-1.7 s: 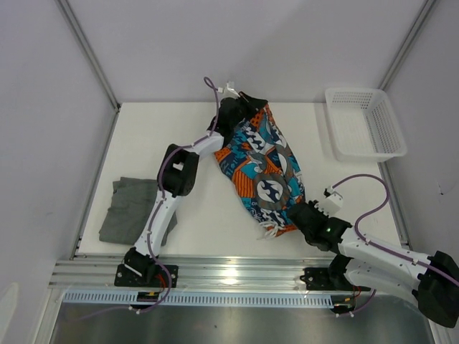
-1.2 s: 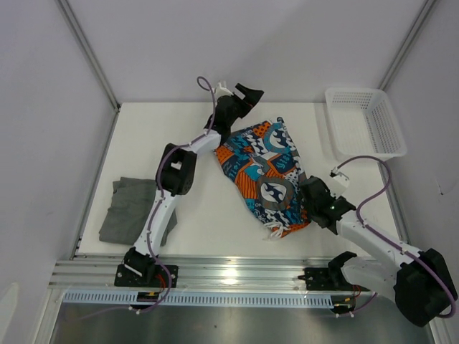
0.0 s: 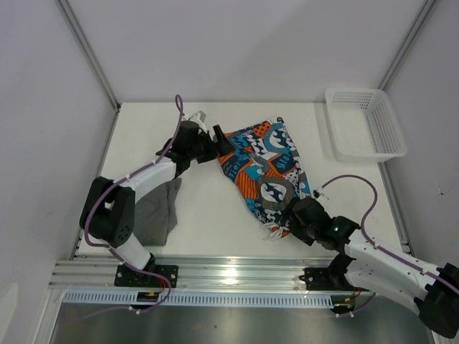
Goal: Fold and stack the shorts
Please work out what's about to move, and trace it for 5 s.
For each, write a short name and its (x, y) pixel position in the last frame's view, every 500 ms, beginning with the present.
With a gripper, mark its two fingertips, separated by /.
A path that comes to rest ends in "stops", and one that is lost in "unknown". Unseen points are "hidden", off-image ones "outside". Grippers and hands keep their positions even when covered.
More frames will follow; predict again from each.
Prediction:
colourful patterned shorts: (264, 174) (264, 174) (263, 167) (252, 151) (236, 136) stops
robot's left gripper: (216, 155)/(235, 149) (220, 158)/(239, 153) (215, 179)/(234, 174) (211, 189)/(230, 183) (228, 181)/(248, 179) (244, 177)/(262, 172) (249, 176)/(265, 168) (255, 175)/(270, 167) (245, 177)/(262, 169) (233, 160)/(254, 157) (245, 155)/(262, 159)
robot's right gripper: (276, 220)/(294, 233) (278, 218)/(292, 234) (289, 199)/(300, 215) (277, 184)/(289, 192) (259, 179)/(272, 185) (268, 180)/(280, 188) (264, 172)/(273, 181) (262, 167)/(269, 175) (268, 175)/(271, 178) (279, 184)/(281, 185) (280, 185)/(287, 189)

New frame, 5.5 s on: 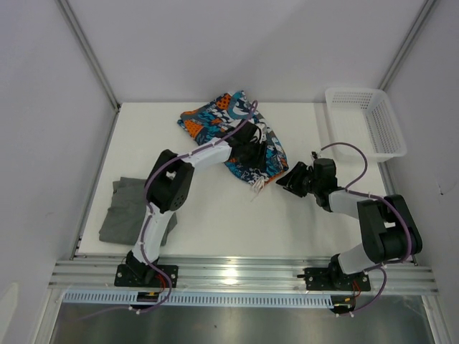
colourful patterned shorts: (236, 136) (236, 141) (230, 169) (229, 169) (229, 169) (229, 170) (229, 171) (229, 171) (229, 171) (231, 169) (244, 170)
robot's left gripper: (256, 168)/(265, 170) (255, 176)/(263, 176) (263, 204)/(271, 203) (263, 203)/(271, 202) (264, 204)/(272, 203) (264, 205)/(272, 204) (265, 205)/(272, 204) (265, 205)/(272, 204) (261, 210)/(267, 208) (258, 208)/(266, 205) (229, 167)/(237, 163)
robot's right gripper: (277, 181)/(283, 185) (279, 180)/(286, 184) (282, 188)/(295, 193) (282, 193)/(295, 199) (277, 187)/(289, 192) (274, 191)/(283, 196) (275, 198)/(283, 204) (270, 203)/(278, 210) (274, 201)/(278, 206) (277, 196)/(277, 196) (292, 187)/(292, 187)

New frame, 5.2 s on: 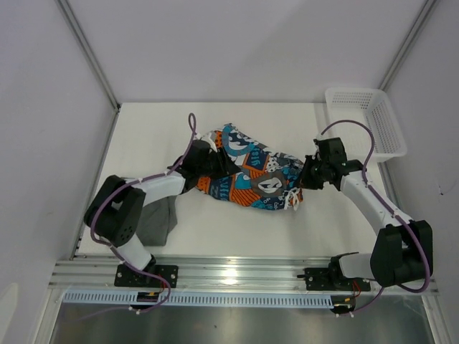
colourful patterned shorts: (248, 171) (251, 169) (256, 176) (255, 178) (252, 178) (246, 177) (240, 177) (237, 176) (236, 176) stops
robot's left gripper: (232, 173)/(240, 170) (255, 180)/(259, 179) (278, 194)/(282, 193) (252, 179)/(262, 174) (204, 178)/(216, 173) (204, 187)/(215, 183) (204, 193)/(214, 189) (204, 194)/(214, 191) (203, 194)/(213, 192) (203, 194)/(213, 192) (198, 201)/(209, 199)
robot's right gripper: (295, 185)/(295, 185) (301, 174)/(301, 174) (290, 159)/(290, 159) (292, 161)/(292, 161) (282, 161)/(282, 161) (256, 161)/(256, 161) (239, 165)/(239, 165) (232, 164)/(232, 164) (234, 152)/(234, 152) (223, 164)/(223, 164) (207, 171)/(219, 169)

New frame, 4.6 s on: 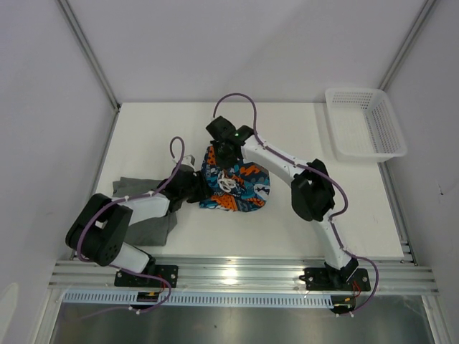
robot's left gripper: (203, 195)/(213, 192) (195, 205)/(206, 202) (188, 189)/(200, 186) (189, 181)/(200, 176) (197, 176)/(206, 171) (193, 173)/(202, 169) (192, 161)/(202, 157) (206, 168)/(218, 165) (208, 168)/(218, 167) (215, 171)/(215, 171) (217, 159)/(217, 159)
robot's right gripper: (221, 168)/(221, 168) (206, 172)/(219, 171) (227, 166)/(232, 167) (217, 183)/(220, 183) (208, 196)/(212, 196) (210, 196)/(216, 195) (227, 185)/(232, 186) (228, 203)/(232, 205) (229, 202)/(233, 203) (235, 190)/(240, 191) (237, 201)/(242, 201)

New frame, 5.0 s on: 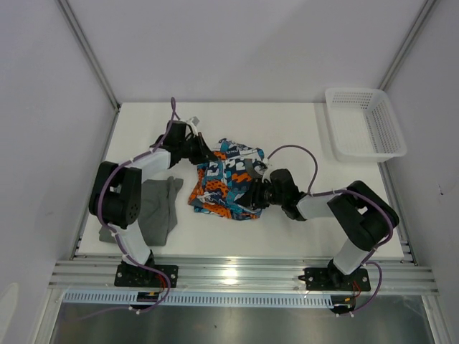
colourful patterned shorts: (227, 181) (227, 181) (227, 181) (227, 181) (232, 183) (227, 196) (222, 204) stops
robot's left gripper: (217, 159)/(217, 159) (205, 162)/(211, 158) (193, 156)/(212, 149) (186, 177)/(204, 170) (186, 192)/(205, 185) (193, 204)/(213, 199) (180, 207)/(202, 202) (177, 215)/(198, 208) (177, 217)/(198, 210) (180, 219)/(200, 212) (183, 216)/(201, 209)
robot's right gripper: (237, 201)/(242, 201) (237, 206)/(242, 206) (245, 166)/(258, 168) (254, 168)/(265, 172) (255, 173)/(255, 173) (235, 219)/(249, 221) (252, 199)/(270, 201) (251, 190)/(268, 191) (243, 188)/(255, 188) (251, 192)/(252, 192) (253, 193)/(253, 193)

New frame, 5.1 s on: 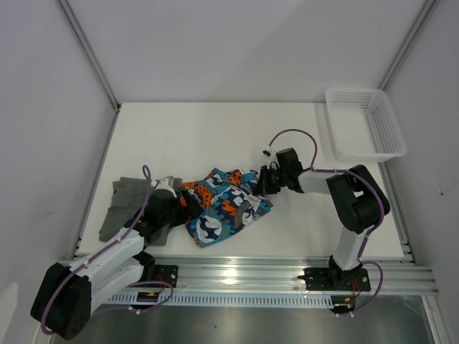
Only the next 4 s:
colourful patterned shorts: (224, 205) (221, 203) (200, 182) (156, 179) (136, 199) (137, 208) (142, 210) (147, 211) (150, 212)
robot's left gripper: (184, 216)/(202, 209) (194, 212)/(194, 212) (181, 169)/(181, 169) (121, 168)/(121, 168) (115, 189)/(115, 189) (100, 202)/(118, 188) (84, 185)/(105, 168) (117, 182)/(136, 167) (162, 180)/(184, 172)
robot's right gripper: (253, 193)/(253, 193) (253, 193)/(253, 193) (224, 177)/(224, 177) (176, 184)/(176, 184) (164, 212)/(164, 212) (167, 219)/(170, 217) (166, 206)/(181, 197) (176, 197)/(190, 189) (251, 160)/(273, 158)

